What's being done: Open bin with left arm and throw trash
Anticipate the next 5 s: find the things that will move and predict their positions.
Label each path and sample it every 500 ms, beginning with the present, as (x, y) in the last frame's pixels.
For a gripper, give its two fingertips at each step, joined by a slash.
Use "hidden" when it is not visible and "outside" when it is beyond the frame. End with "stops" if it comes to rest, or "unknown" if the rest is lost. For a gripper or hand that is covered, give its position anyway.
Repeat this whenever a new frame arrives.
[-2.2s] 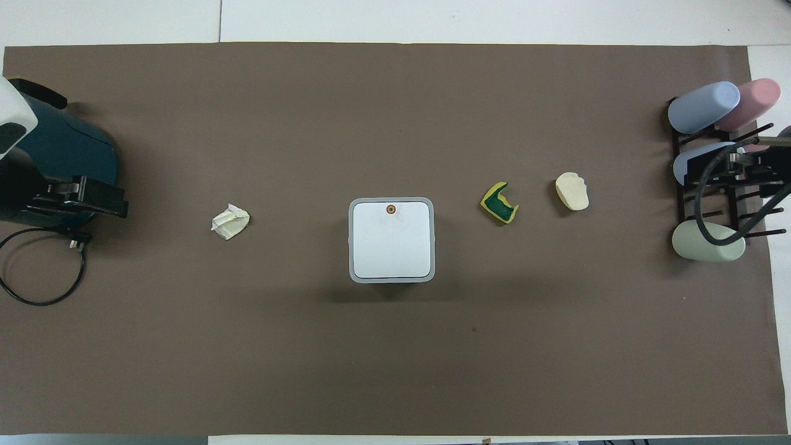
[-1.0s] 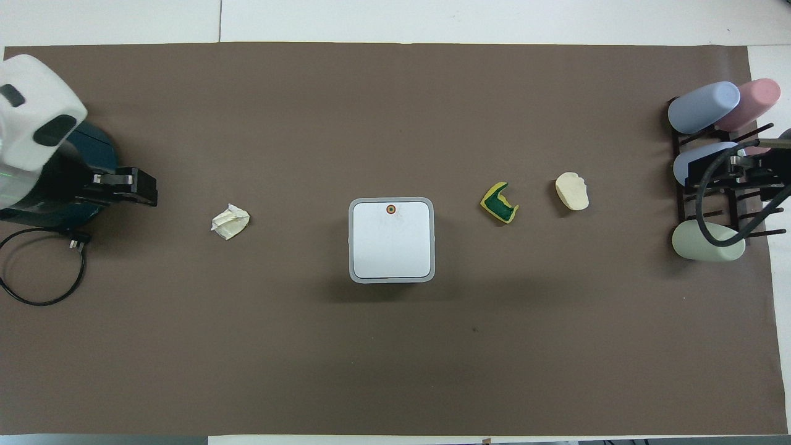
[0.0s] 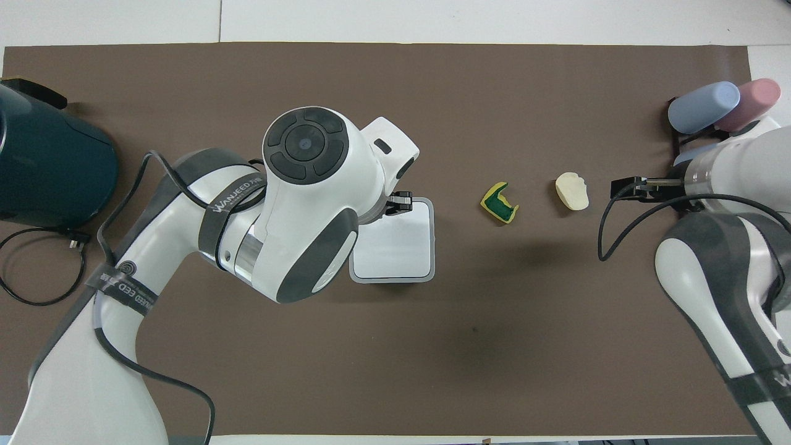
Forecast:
white bin lid: (391, 240) (391, 240) (391, 240) (391, 240) (391, 240) (391, 240) (391, 249) (391, 269) stops
cream-colored scrap: (571, 190) (571, 190) (571, 190) (572, 190) (579, 180) (594, 181) (594, 186) (524, 195) (437, 214) (408, 222) (404, 226)
robot's left gripper: (377, 209)/(376, 209) (389, 210)/(389, 210) (393, 209)/(392, 209) (392, 209)/(392, 209) (393, 209)/(392, 209) (393, 210)/(393, 210) (378, 217)/(378, 217) (280, 206)/(280, 206) (205, 192)/(171, 184) (240, 202)/(199, 185) (244, 199)/(205, 181)
robot's right gripper: (671, 197)/(617, 194) (628, 196)/(582, 194) (602, 200)/(559, 206) (589, 193)/(562, 199) (582, 189)/(577, 190) (603, 194)/(598, 195) (609, 197)/(604, 199) (527, 207)/(521, 207) (425, 229)/(420, 229) (408, 237)/(399, 237) (429, 239)/(380, 236)

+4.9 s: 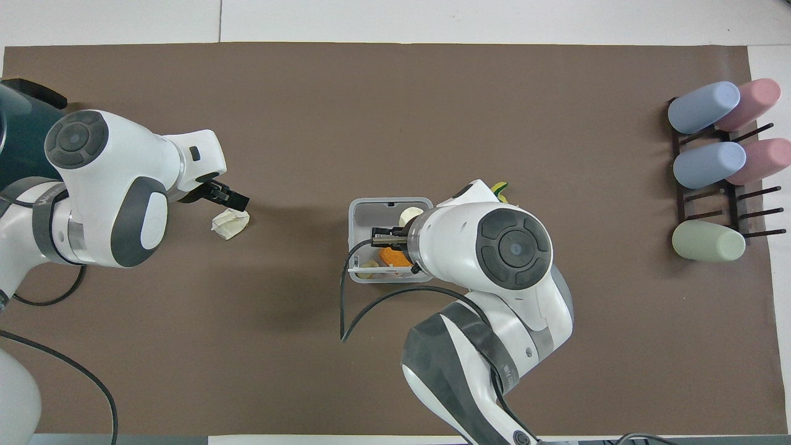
cream-colored scrap: (410, 224) (387, 231) (370, 230) (370, 230) (370, 230) (370, 230) (370, 230) (370, 230) hidden hidden (374, 231)
crumpled white paper: (230, 221) (230, 221) (230, 221) (230, 222) (228, 219) (222, 198) (263, 188) (351, 213) (387, 239) (387, 249) (393, 244)
green and yellow sponge: (498, 204) hidden hidden hidden (498, 204) (498, 204) (498, 204) (498, 204) (501, 204) (504, 202) (530, 195)
robot's left gripper: (241, 198)/(202, 180) (247, 203)/(210, 183) (257, 216)/(221, 195) (256, 225)/(221, 204) (245, 225)/(221, 211) (212, 190)/(211, 190) (250, 166)/(249, 166) (362, 199)/(361, 198) (382, 233)/(381, 233) (389, 238)/(371, 235) (382, 219)/(330, 215)
robot's right gripper: (422, 241)/(384, 238) (427, 239)/(374, 236) (448, 219)/(396, 217) (509, 178)/(458, 176) (554, 169)/(503, 168) (555, 183)/(507, 183) (532, 191)/(489, 192) (526, 192)/(485, 195) (506, 198)/(487, 200) (504, 195)/(502, 195) (529, 190)/(527, 190)

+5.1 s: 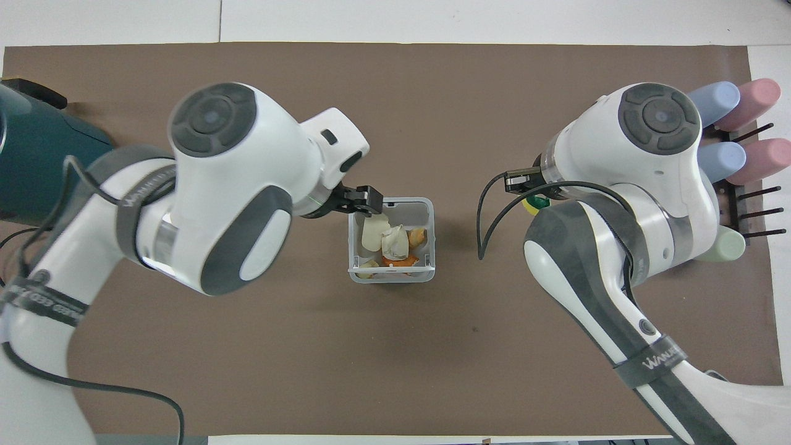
green and yellow sponge: (535, 194) (494, 202) (440, 217) (395, 241) (386, 231) (378, 221) stops
robot's left gripper: (366, 207)/(313, 205) (175, 171)/(114, 170) (90, 202)/(24, 196) (72, 218)/(2, 210) (86, 210)/(16, 204) stops
robot's right gripper: (530, 190)/(528, 190) (485, 192)/(482, 192) (411, 212)/(409, 212) (395, 232)/(388, 230) (416, 234)/(370, 223) (454, 205)/(406, 190) (507, 177)/(459, 165) (614, 152)/(565, 145) (705, 166)/(648, 162) (774, 196)/(705, 192) (777, 206)/(706, 202)

